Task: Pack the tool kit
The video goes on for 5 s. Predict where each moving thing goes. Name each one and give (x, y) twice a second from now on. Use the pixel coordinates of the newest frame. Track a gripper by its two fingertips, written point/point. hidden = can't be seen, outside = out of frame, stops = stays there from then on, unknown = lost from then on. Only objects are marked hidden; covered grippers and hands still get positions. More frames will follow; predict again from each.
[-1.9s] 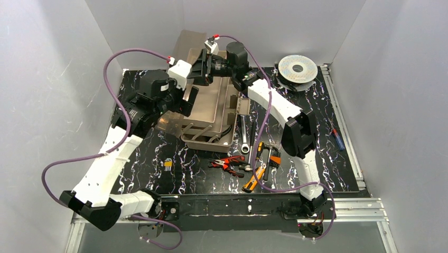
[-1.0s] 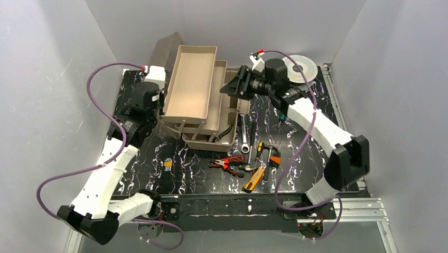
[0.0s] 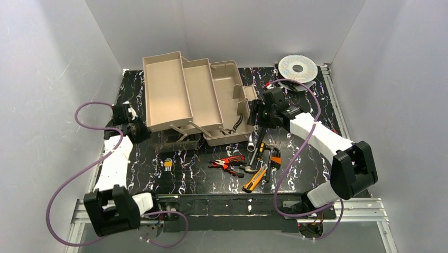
robot's left gripper: (149, 136)/(150, 135) (143, 134)/(153, 122) (140, 91)/(159, 80) (169, 105)/(192, 105) (172, 123)/(192, 128) (176, 128)/(195, 136) stops
robot's right gripper: (247, 123)/(260, 125) (239, 128)/(250, 129) (234, 129)/(245, 131) (253, 127)/(266, 129) (268, 144)/(284, 150) (273, 148)/(287, 157) (268, 156)/(282, 163) (259, 151)/(273, 158) (261, 150)/(275, 155) (251, 171)/(265, 177) (253, 178)/(258, 180)

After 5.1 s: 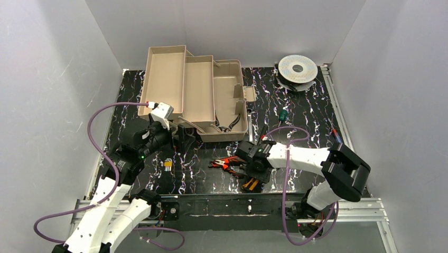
orange utility knife: (255, 179) (258, 168) (248, 138) (220, 101) (204, 96) (203, 104) stops
robot's left gripper: (176, 128)/(195, 137) (176, 128)/(195, 137) (175, 128)/(194, 136) (172, 128)/(192, 136) (170, 127)/(190, 135) (171, 127)/(191, 135) (185, 130)/(205, 144) (210, 154)/(221, 176) (211, 163)/(222, 183) (217, 156)/(226, 175) (220, 159)/(225, 172)
robot's right gripper: (249, 177)/(260, 181) (258, 164)/(263, 167) (246, 131)/(251, 131) (216, 107)/(221, 105) (194, 88)/(205, 84) (222, 96)/(237, 93) (254, 123)/(269, 121) (260, 123)/(275, 124) (263, 124)/(278, 127) stops

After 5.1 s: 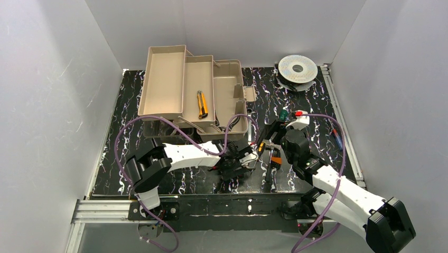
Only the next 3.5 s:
red and black pliers: (227, 166) (229, 162) (220, 138) (188, 91) (167, 81) (169, 92) hidden (169, 92)
robot's left gripper: (220, 159)/(226, 174) (219, 157)/(222, 164) (213, 137)/(219, 143) (164, 89)/(173, 88) (162, 94)/(170, 92) (166, 88)/(189, 86) (206, 128)/(222, 145) (217, 153)/(228, 169)

